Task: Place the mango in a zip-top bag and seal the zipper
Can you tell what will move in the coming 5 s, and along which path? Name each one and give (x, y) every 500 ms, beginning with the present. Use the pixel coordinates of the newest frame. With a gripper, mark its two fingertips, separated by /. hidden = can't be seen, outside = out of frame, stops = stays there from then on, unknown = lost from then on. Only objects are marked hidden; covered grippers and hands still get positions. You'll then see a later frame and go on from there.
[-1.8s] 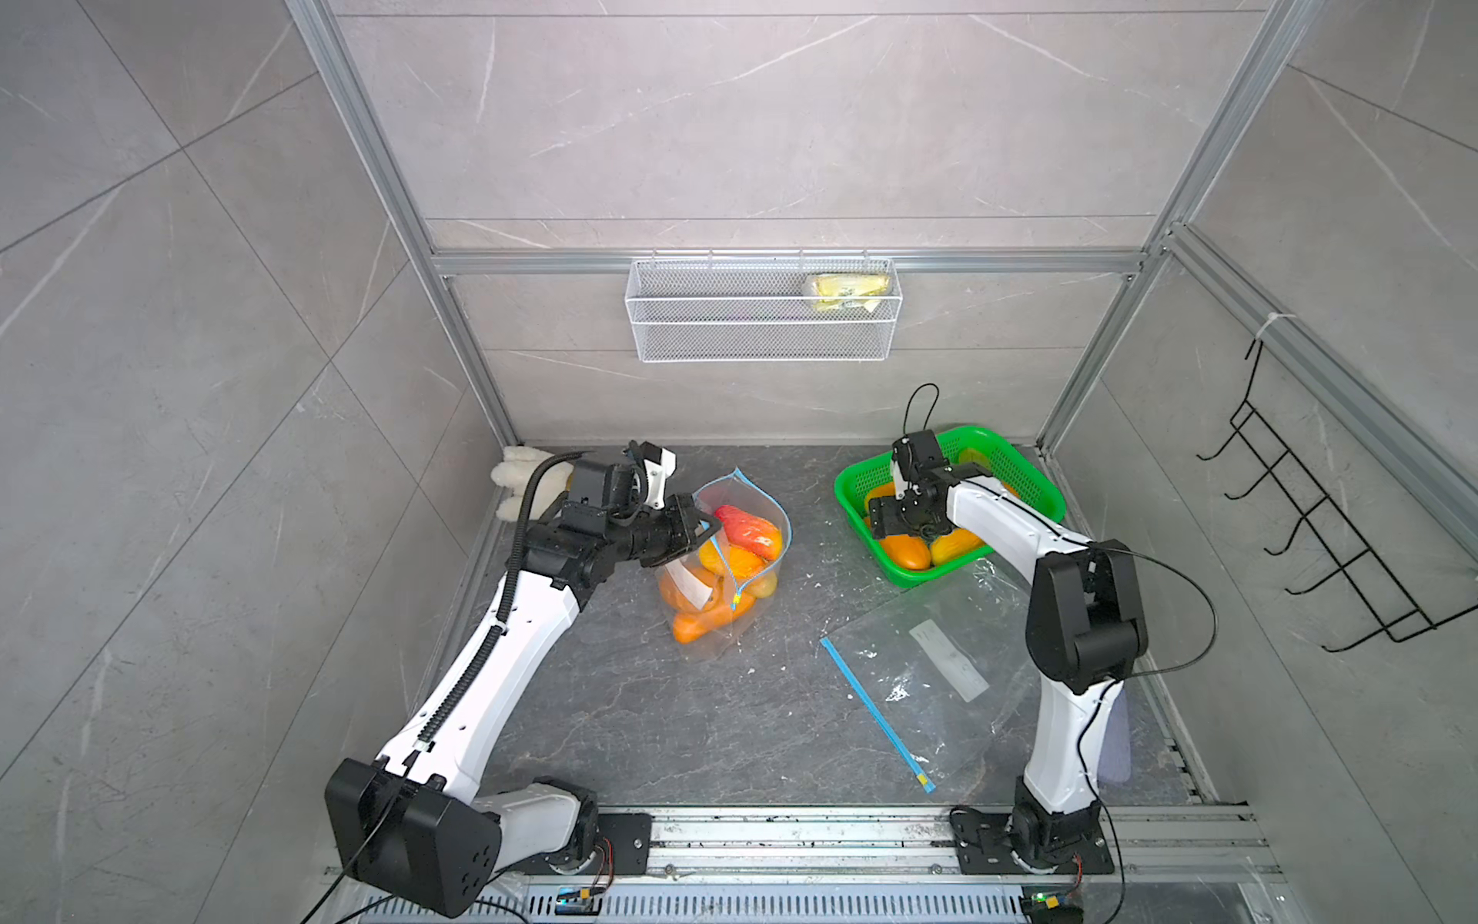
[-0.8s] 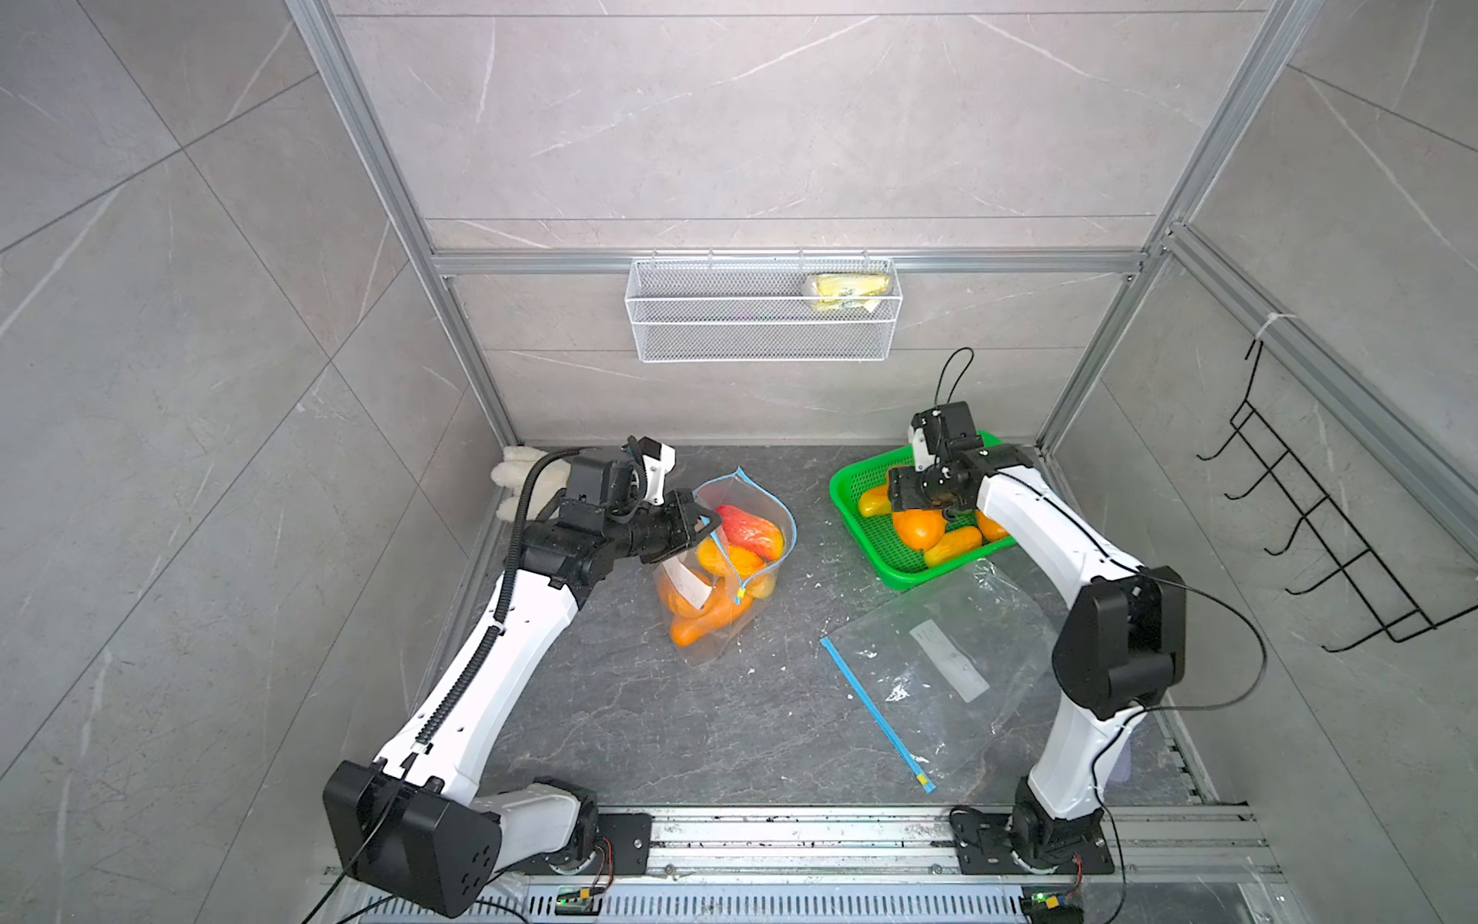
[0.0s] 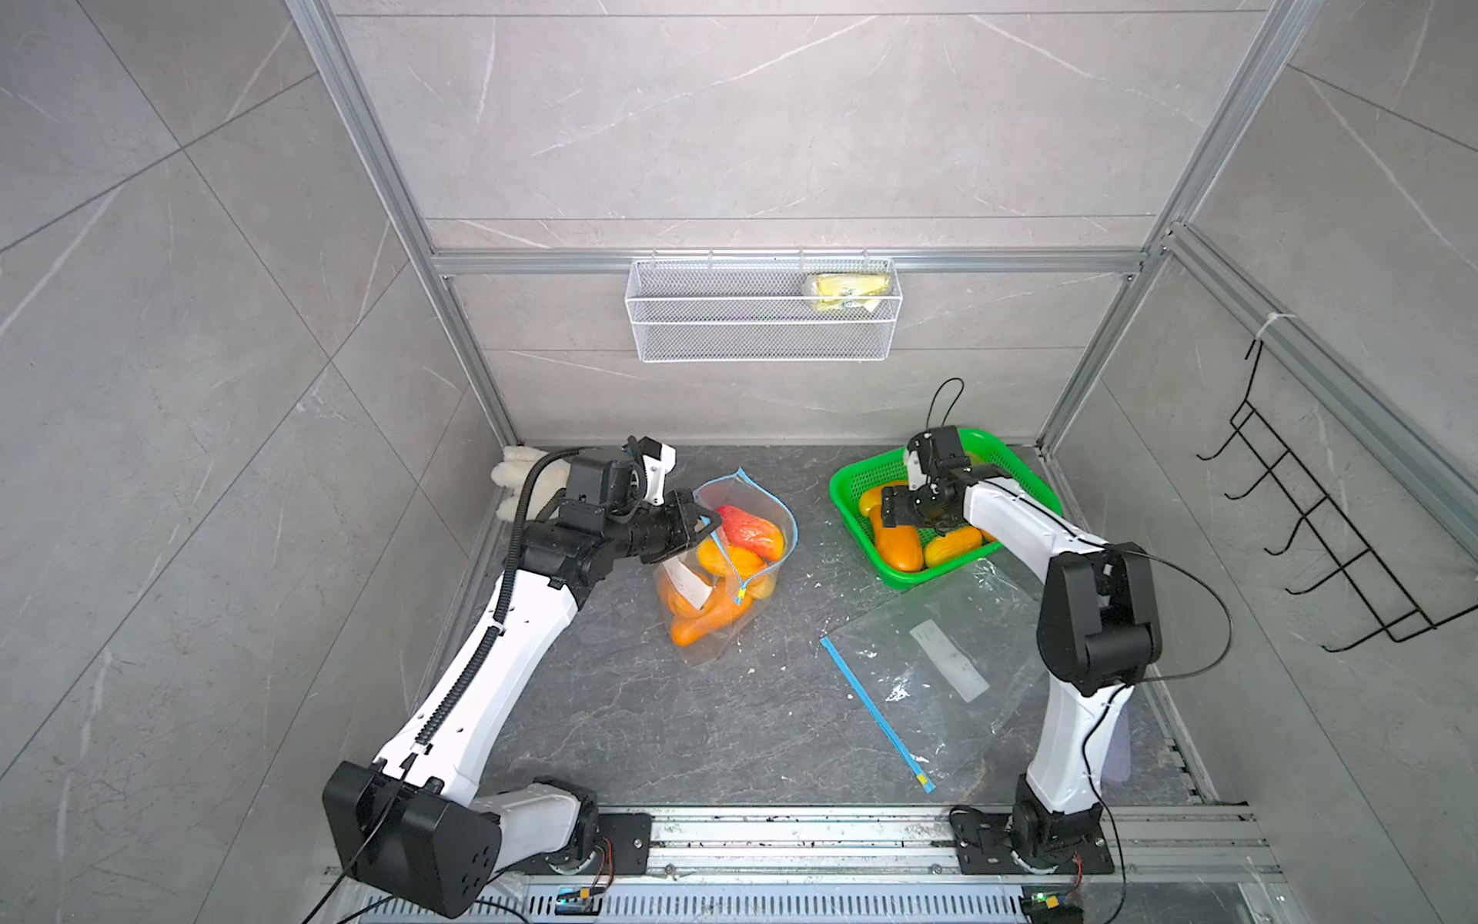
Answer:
yellow mango: hidden (931, 511) (929, 508) (885, 499) (779, 482) (732, 513) (744, 543) (741, 557) stops
robot's left gripper: (722, 519)/(722, 519) (722, 519)/(722, 519) (721, 519)/(721, 519) (722, 516)/(722, 516) (726, 510)/(726, 510) (726, 510)/(726, 510) (725, 499)/(725, 499) (738, 506)/(738, 506) (712, 516)/(741, 508) (731, 601)/(766, 635) (754, 577)/(777, 595)
robot's right gripper: (883, 513)/(924, 514) (905, 501)/(937, 504) (915, 506)/(945, 506) (925, 493)/(941, 494) (771, 507)/(783, 502) (729, 534)/(751, 522) (771, 504)/(806, 486) (779, 504)/(786, 502) stops

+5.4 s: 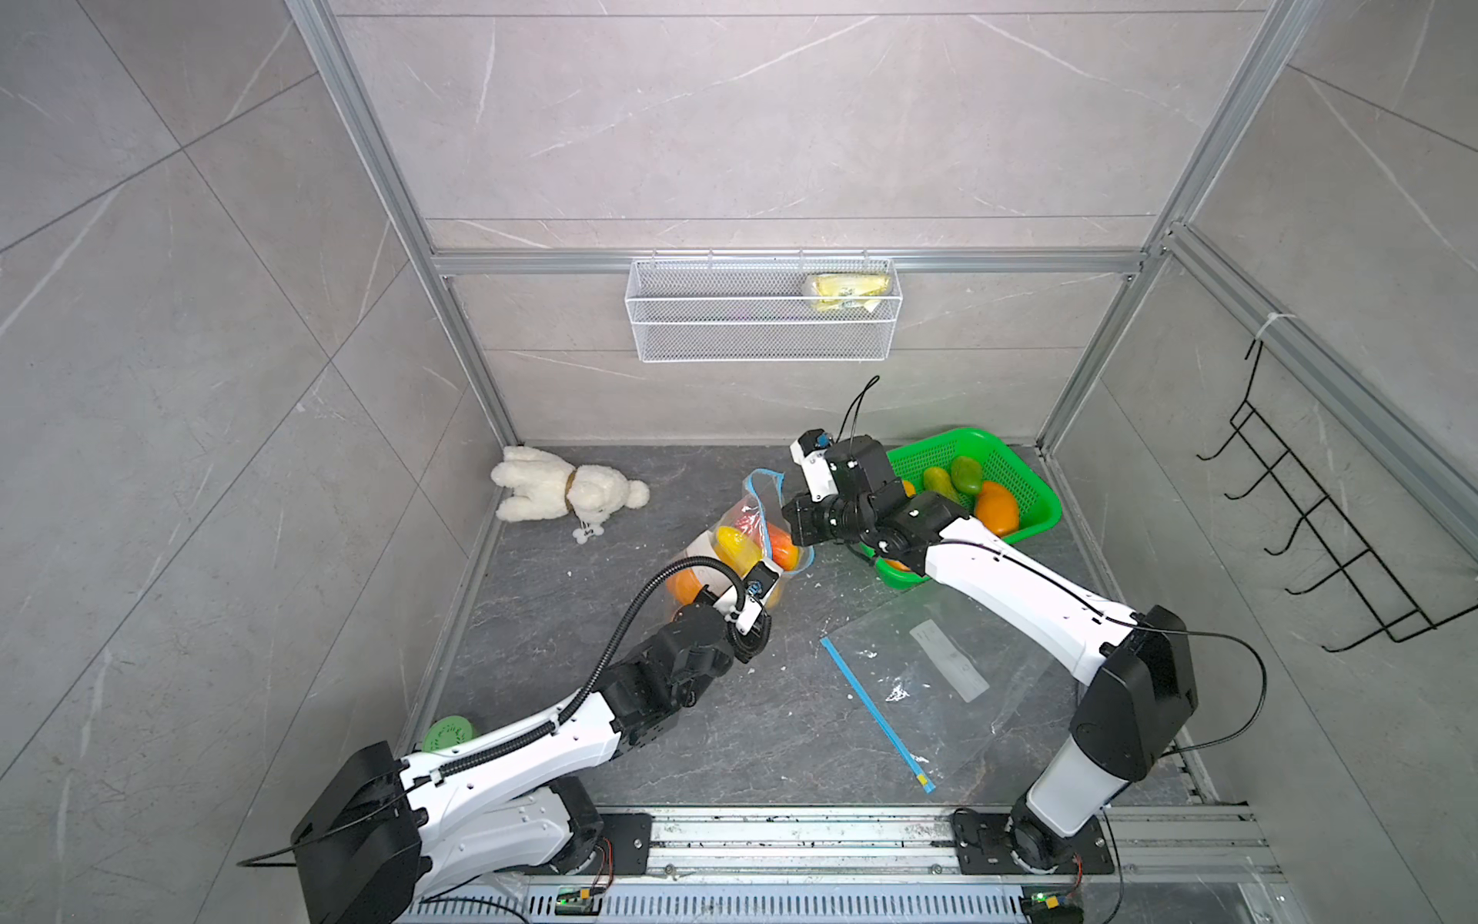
yellow mango: (744, 557) (744, 571) (797, 550) (807, 548) (815, 547) (815, 547) (815, 547) (813, 543) (792, 534) (784, 527) (806, 514)
robot's left gripper: (766, 579)/(768, 581) (754, 583)/(761, 589) (754, 585)/(768, 597) (803, 590)/(826, 621) (841, 574)/(860, 605) (854, 563)/(860, 571) (852, 562)/(852, 562) (776, 517)/(776, 517) (730, 518)/(730, 518) (727, 517)/(728, 518) (760, 494)/(760, 494)
robot's right gripper: (784, 512)/(786, 512) (786, 507)/(789, 507) (787, 508)/(790, 507) (852, 504)/(871, 502) (884, 517)/(905, 518) (897, 518)/(917, 520) (901, 518)/(921, 521) (860, 517)/(875, 509) (833, 532)/(858, 515) (817, 535)/(839, 510) (802, 516)/(818, 476)

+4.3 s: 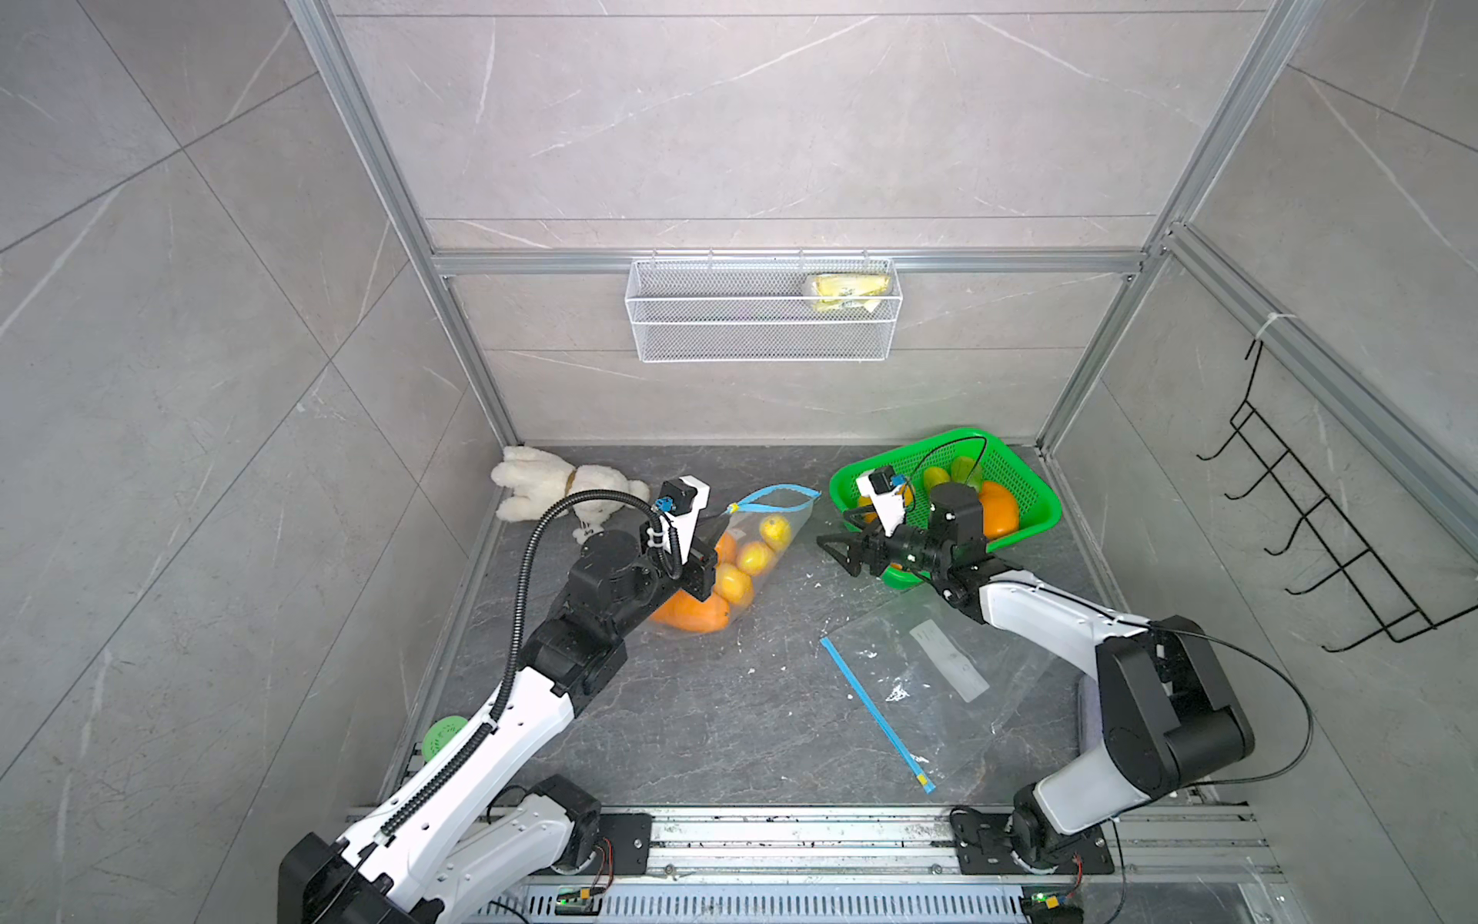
clear zip-top bag of fruit: (732, 561) (755, 559) (776, 561) (783, 603) (784, 600) (785, 597) (785, 594) (781, 590) (774, 580) (761, 565) (726, 516)
yellow mango: (776, 531) (799, 518) (821, 514) (829, 603) (827, 596) (825, 594) (823, 596) (816, 599) (808, 589) (796, 564) (756, 509)
robot's left gripper: (729, 519)/(729, 520) (743, 510)/(743, 510) (779, 493)/(780, 493) (761, 552)/(761, 552) (757, 549)/(757, 549) (756, 547)/(756, 548) (752, 544)/(752, 544) (743, 538)/(743, 538) (728, 526)/(728, 526) (697, 510)/(697, 510) (684, 468)/(684, 468)
robot's right gripper: (818, 539)/(842, 515) (800, 519)/(816, 482) (813, 534)/(830, 493) (792, 557)/(802, 514) (766, 563)/(768, 526) (761, 547)/(761, 535) (758, 538)/(759, 532) (761, 540)/(761, 535) (788, 547)/(789, 542) (844, 536)/(847, 532) (838, 514)/(857, 498)

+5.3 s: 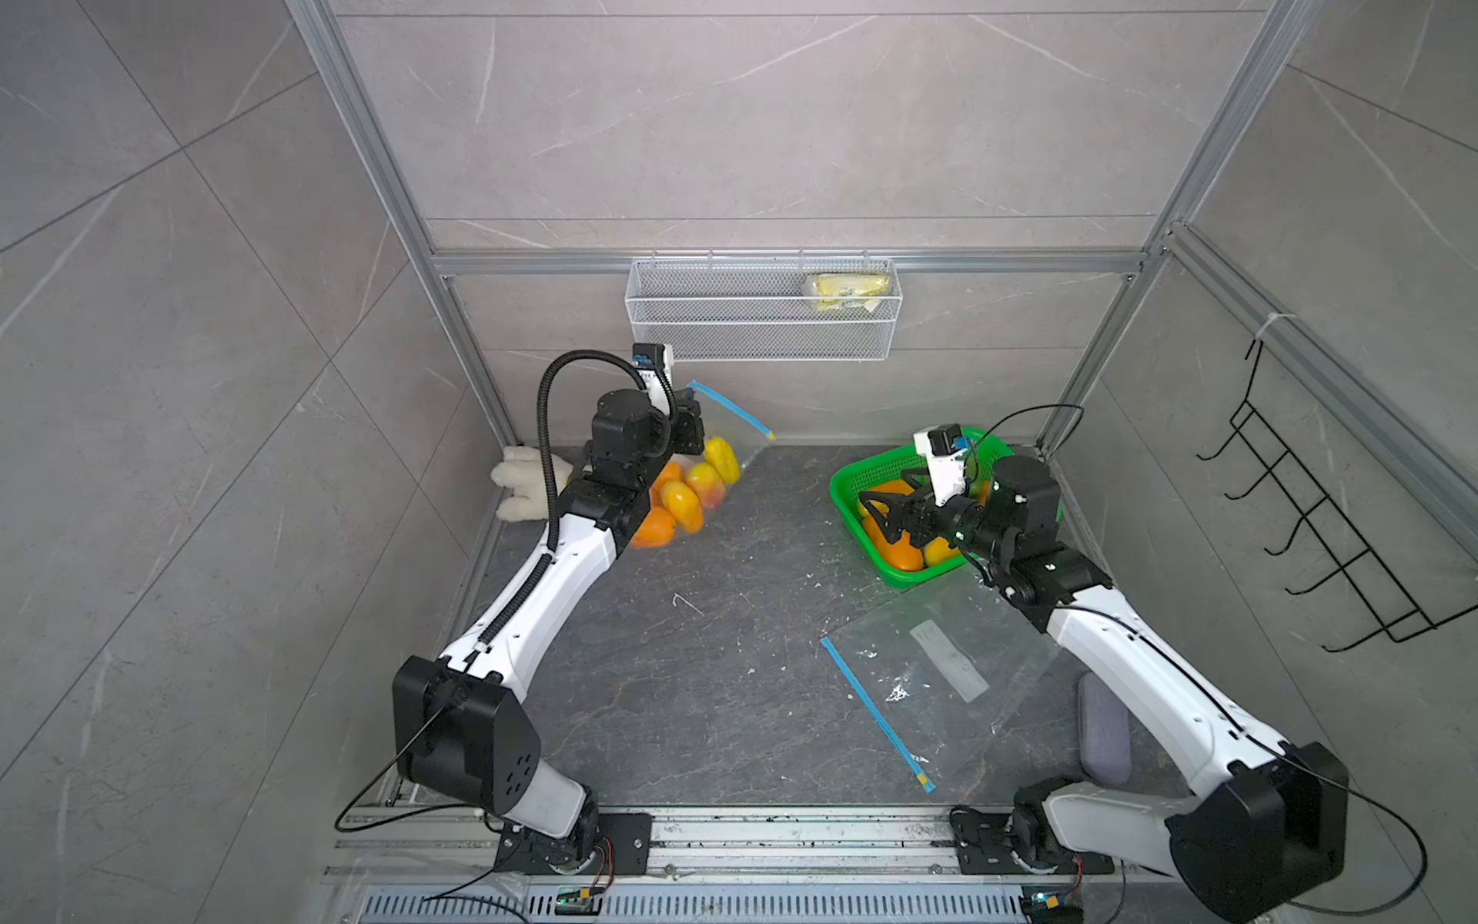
clear zip-top bag of fruit: (695, 469) (709, 515) stops
empty clear zip-top bag: (940, 672) (940, 672) (940, 672) (940, 672) (940, 672) (940, 672) (941, 672) (948, 668) (935, 659) (841, 630) (767, 592)
robot's left gripper: (691, 392)/(691, 392) (711, 450)/(712, 450) (708, 475)/(725, 476) (664, 502)/(715, 499) (663, 551)/(711, 544) (667, 574)/(711, 566) (667, 574)/(711, 566) (663, 574)/(707, 566) (659, 575)/(704, 566) (693, 585)/(725, 582) (692, 574)/(725, 582)
robot's right gripper: (861, 495)/(900, 474) (872, 553)/(915, 538) (875, 566)/(920, 555) (893, 565)/(943, 564) (877, 654)/(930, 648) (869, 728)/(905, 709) (878, 731)/(902, 718) (887, 728)/(901, 722) (901, 720)/(903, 719) (806, 649)/(808, 648) (718, 606)/(719, 605)

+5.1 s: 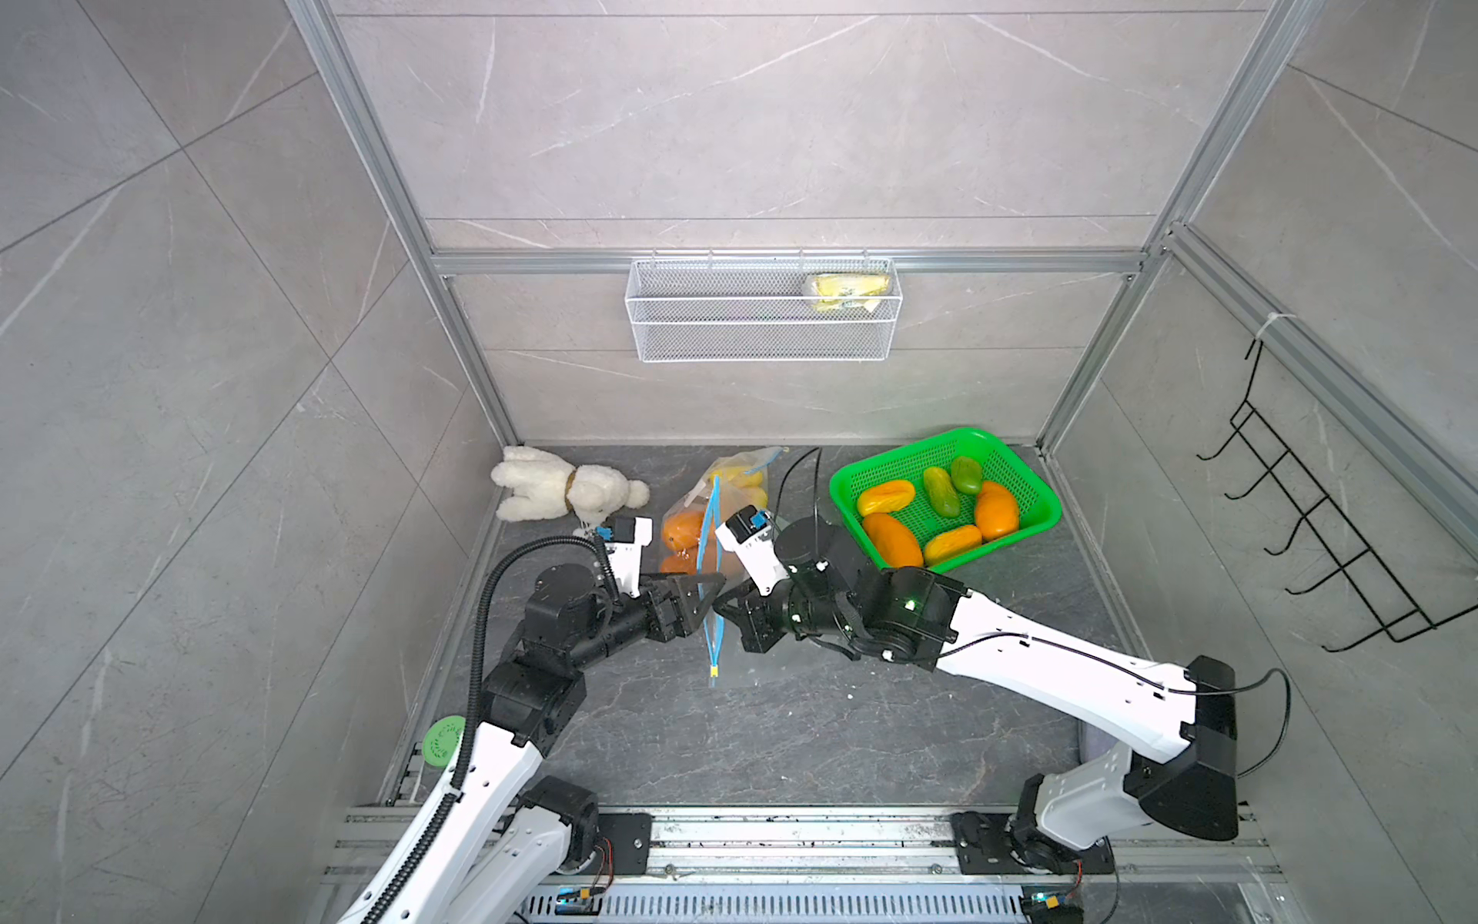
empty clear zip-top bag: (753, 584) (747, 583) (746, 580) (691, 541) (815, 573) (815, 561) (815, 554) (809, 551) (795, 539) (782, 526) (800, 542)
robot's left gripper: (692, 576)/(722, 582) (687, 575)/(712, 580) (696, 577)/(711, 577) (665, 516)/(665, 516) (812, 570)/(812, 570) (838, 549)/(838, 550) (838, 540)/(838, 540) (831, 541)/(831, 541) (810, 515)/(810, 515) (783, 515)/(783, 515) (804, 518)/(804, 518)
robot's right gripper: (715, 605)/(716, 604) (715, 605)/(716, 604) (718, 599)/(720, 598) (731, 569)/(733, 568) (855, 595)/(857, 595) (883, 540)/(935, 535) (894, 496)/(932, 520) (877, 472)/(902, 500) (879, 479)/(897, 497) (877, 476)/(913, 484) (866, 527)/(901, 525)

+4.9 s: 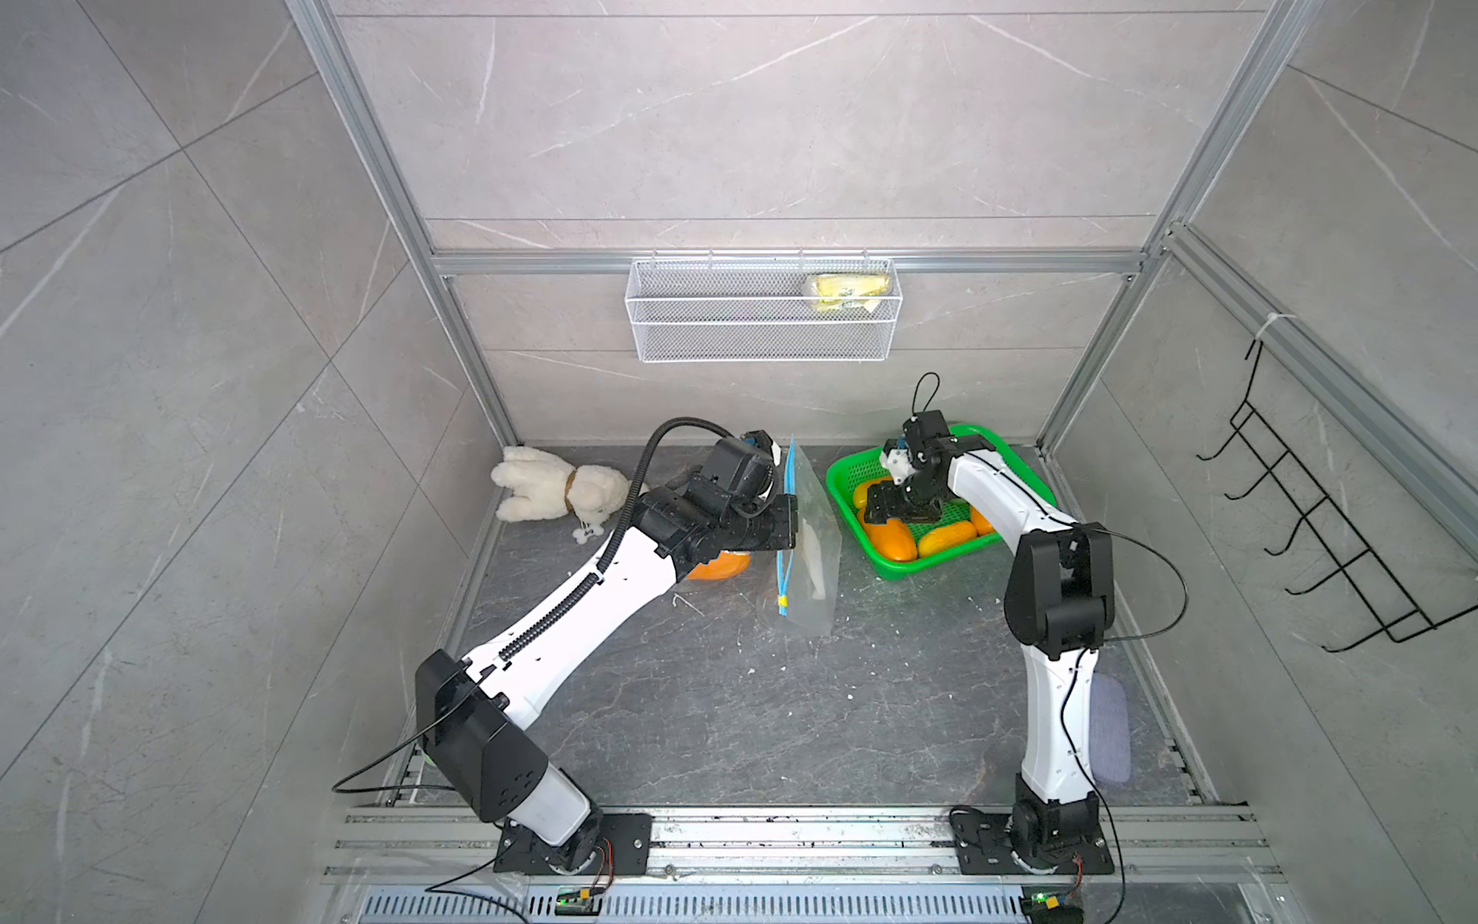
empty clear zip-top bag: (799, 543) (806, 538) (804, 531) (776, 524) (785, 531) (799, 534) (798, 524) (805, 524) (808, 523) (810, 513) (814, 509)
large orange mango: (887, 534) (887, 536) (889, 538) (894, 543) (896, 547) (895, 531) (903, 464) (903, 516) (896, 536) stops
robot's left gripper: (800, 522)/(800, 522) (817, 527)/(817, 527) (808, 516)/(808, 516) (771, 506)/(771, 506) (768, 520)/(768, 520) (785, 516)/(785, 516) (796, 505)/(797, 505) (807, 511)/(807, 511) (811, 514)/(811, 514) (816, 500)/(816, 500) (823, 495)/(823, 495)
robot's right gripper: (867, 519)/(902, 519) (862, 536)/(900, 528) (869, 539)/(900, 529) (873, 547)/(912, 533) (876, 555)/(913, 542) (873, 545)/(908, 540) (890, 458)/(927, 459) (885, 524)/(922, 527) (876, 484)/(921, 483) (804, 528)/(827, 520) (821, 529)/(835, 525)

